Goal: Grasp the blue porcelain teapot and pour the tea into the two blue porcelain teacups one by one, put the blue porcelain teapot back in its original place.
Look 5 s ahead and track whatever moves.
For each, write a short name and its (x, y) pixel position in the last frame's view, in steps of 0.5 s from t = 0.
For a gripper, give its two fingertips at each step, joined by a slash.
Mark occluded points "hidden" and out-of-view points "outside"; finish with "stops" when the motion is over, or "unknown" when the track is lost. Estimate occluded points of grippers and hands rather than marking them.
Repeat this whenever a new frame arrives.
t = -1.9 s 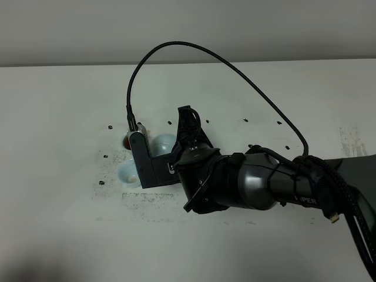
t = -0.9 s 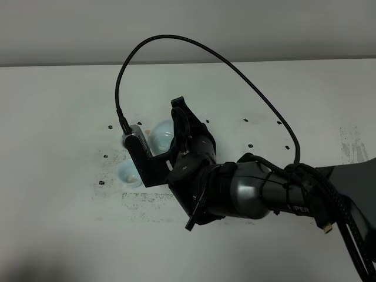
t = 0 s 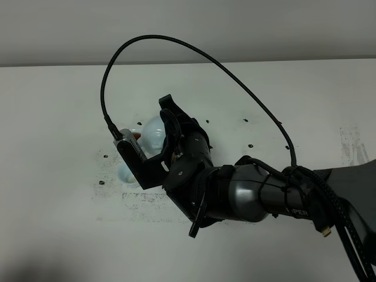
black robot gripper: (185, 131)/(182, 126) (183, 130)/(180, 125) (184, 132)/(180, 127) (185, 132)/(181, 127) (185, 130)/(182, 125) (186, 129)/(183, 124) (188, 127)/(184, 122) stops

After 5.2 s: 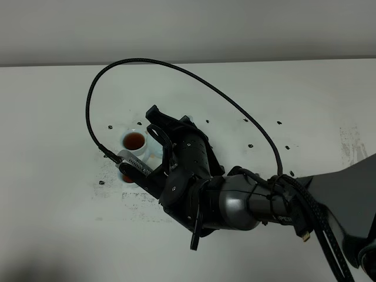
pale blue porcelain teapot: (164, 140) (165, 140) (165, 140) (165, 140) (164, 140) (163, 139) (164, 140) (161, 128) (166, 112) (189, 154) (188, 153)
black robot gripper: (188, 126)/(184, 121) (188, 126)/(184, 121) (188, 126)/(184, 121) (188, 126)/(184, 121) (187, 126)/(184, 122) (187, 126)/(184, 122) (187, 126)/(184, 122) (186, 121)/(183, 116) (192, 118)/(192, 112) (207, 173)/(212, 169) (205, 173)/(210, 169)

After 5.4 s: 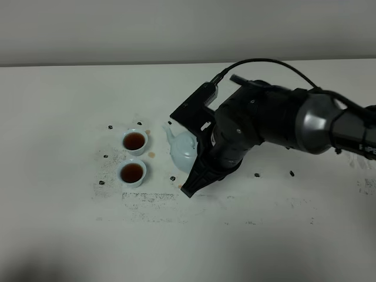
pale blue porcelain teapot: (187, 152) (264, 126) (300, 144) (297, 153) (295, 162) (296, 165) (298, 164) stops
black robot gripper: (203, 172)/(209, 167) (280, 149)/(285, 145) (311, 167)/(317, 164) (307, 176)/(314, 173) (304, 184)/(310, 182) (305, 187)/(312, 184) (307, 186)/(314, 184) (306, 189)/(317, 185) (304, 194)/(324, 188) (308, 192)/(329, 186) (339, 175)/(361, 169)

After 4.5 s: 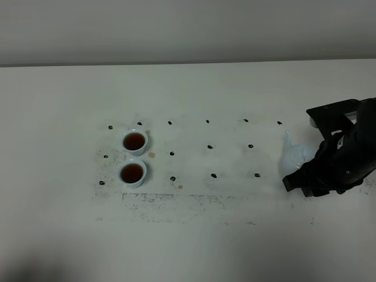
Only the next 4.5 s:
black robot gripper: (305, 193)/(327, 187) (339, 175)/(361, 169) outside outside outside outside outside outside outside outside

